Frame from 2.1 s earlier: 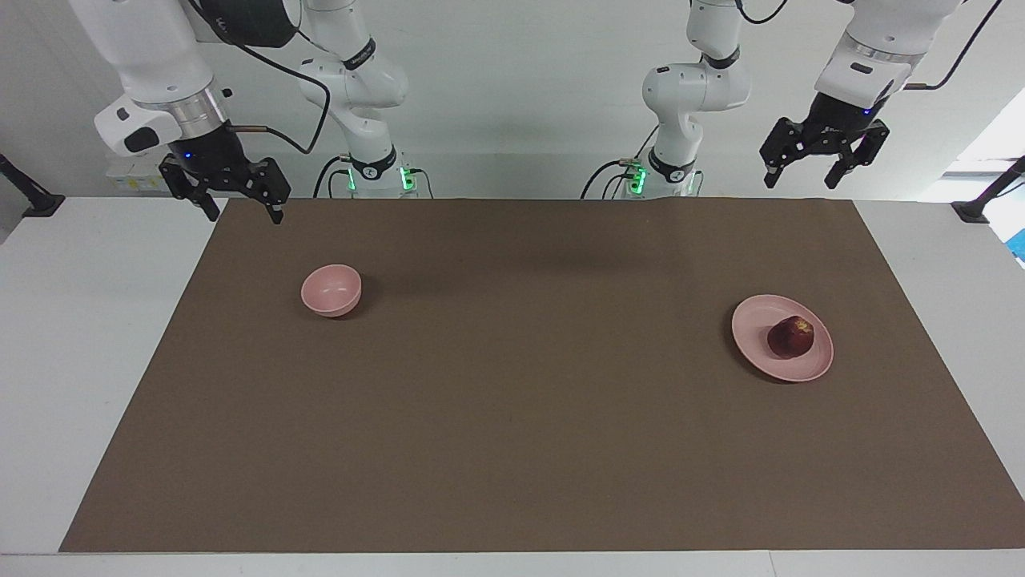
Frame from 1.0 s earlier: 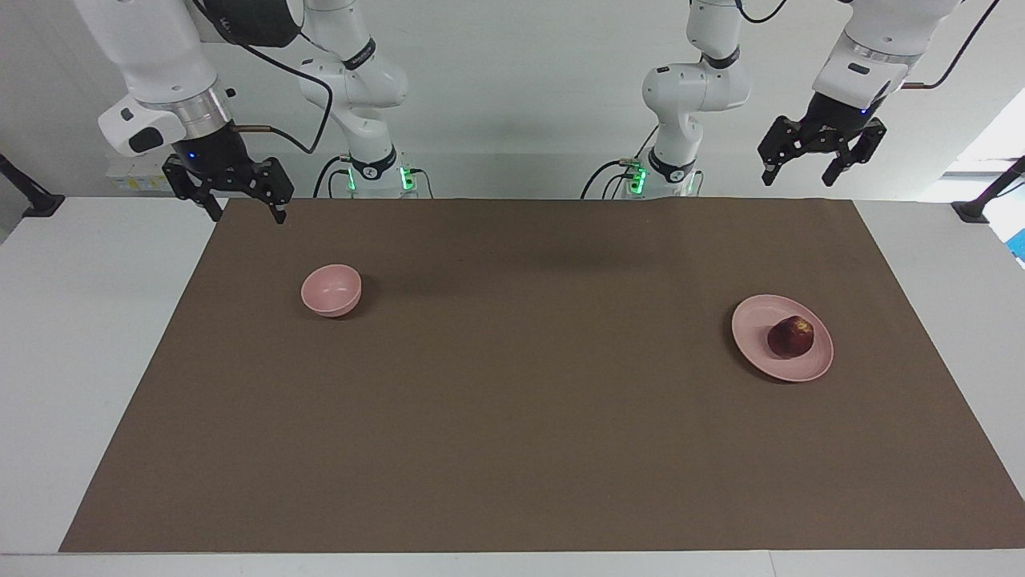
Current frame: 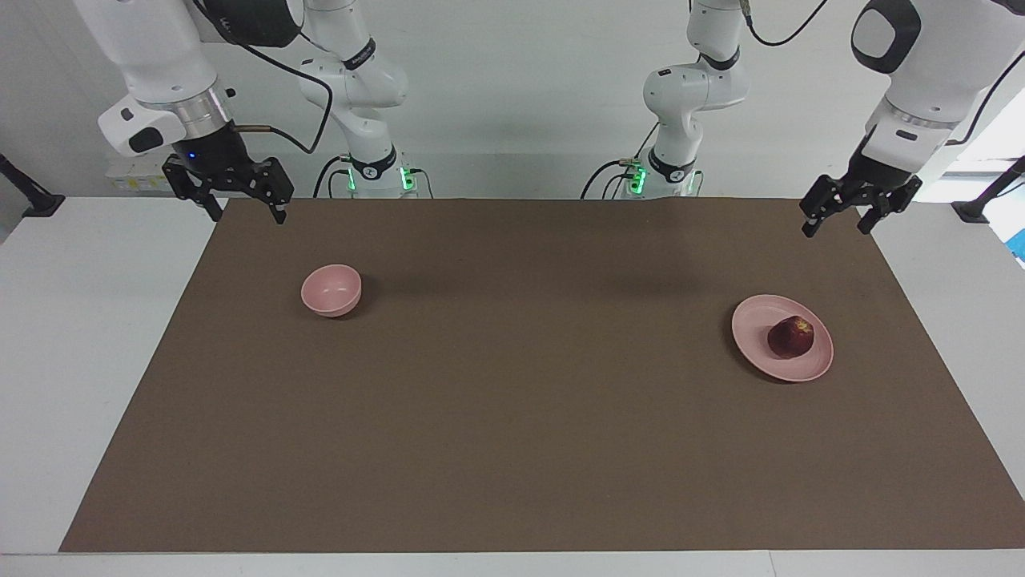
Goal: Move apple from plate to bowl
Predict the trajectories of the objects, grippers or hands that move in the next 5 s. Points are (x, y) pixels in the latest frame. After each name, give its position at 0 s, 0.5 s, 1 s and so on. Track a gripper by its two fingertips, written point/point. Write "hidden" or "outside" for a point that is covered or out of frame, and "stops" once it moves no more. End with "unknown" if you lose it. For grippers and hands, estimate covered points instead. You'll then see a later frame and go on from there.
dark red apple: (791, 337) (791, 337) (792, 337) (794, 337) (794, 337) (794, 337) (790, 327) (785, 305) (740, 263) (690, 232) (644, 214)
robot's left gripper: (817, 246)/(868, 242) (817, 308)/(864, 302) (793, 330)/(834, 323) (794, 341)/(834, 335) (778, 339)/(818, 334) (777, 336)/(812, 332) (775, 335)/(803, 332) (785, 310)/(814, 308) (727, 253)/(753, 258) (658, 212)/(681, 225) (612, 194)/(635, 211)
robot's right gripper: (220, 216)/(279, 219) (220, 216)/(279, 219) (220, 216)/(279, 219) (220, 216)/(279, 219) (220, 216)/(279, 219) (220, 216)/(279, 219) (224, 223)/(283, 225) (272, 252)/(326, 250) (358, 266)/(398, 260) (450, 271)/(477, 277) (510, 250)/(525, 273)

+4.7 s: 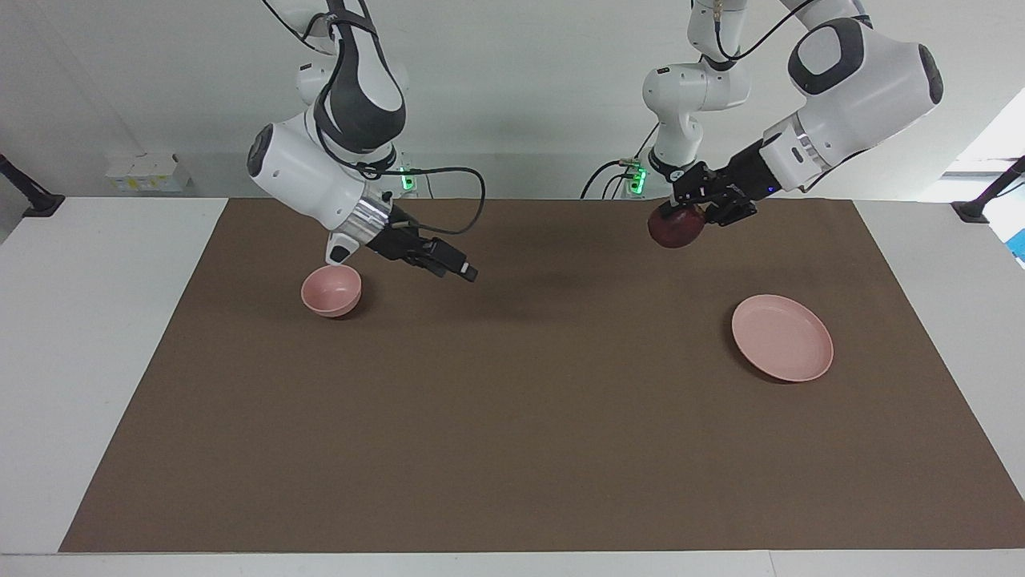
dark red apple: (674, 224) (625, 208) (587, 225) (572, 228) (563, 231) (553, 236) (464, 261) (364, 270) (316, 275) (322, 288) (333, 294)
robot's left gripper: (635, 203)/(659, 218) (601, 196)/(625, 214) (571, 213)/(595, 229) (556, 214)/(580, 230) (554, 212)/(579, 227) (590, 192)/(631, 207) (693, 207)/(745, 210) (760, 195)/(820, 201) (767, 198)/(825, 200) (751, 197)/(809, 199) (742, 201)/(801, 204)
robot's right gripper: (477, 266)/(499, 279) (520, 243)/(535, 268) (545, 223)/(560, 251) (560, 210)/(575, 236) (562, 212)/(574, 234) (532, 232)/(543, 254) (443, 253)/(459, 273) (346, 264)/(376, 275) (296, 273)/(327, 279) (316, 288)/(344, 294) (305, 286)/(344, 294)

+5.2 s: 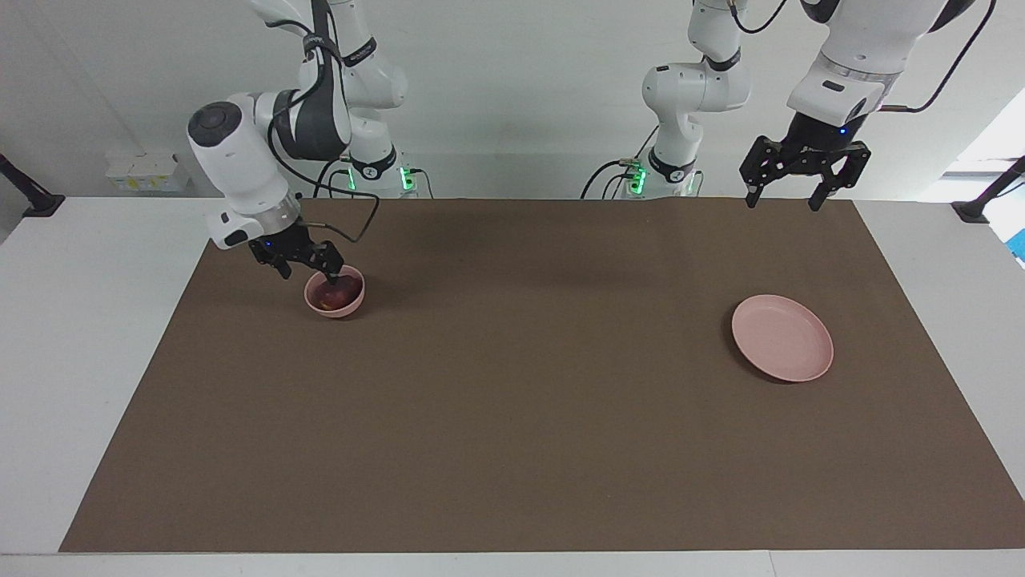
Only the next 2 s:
robot's right gripper: (289, 275)/(332, 281) (227, 227)/(282, 231) (246, 207)/(305, 209) (239, 203)/(299, 205) (242, 199)/(301, 201)

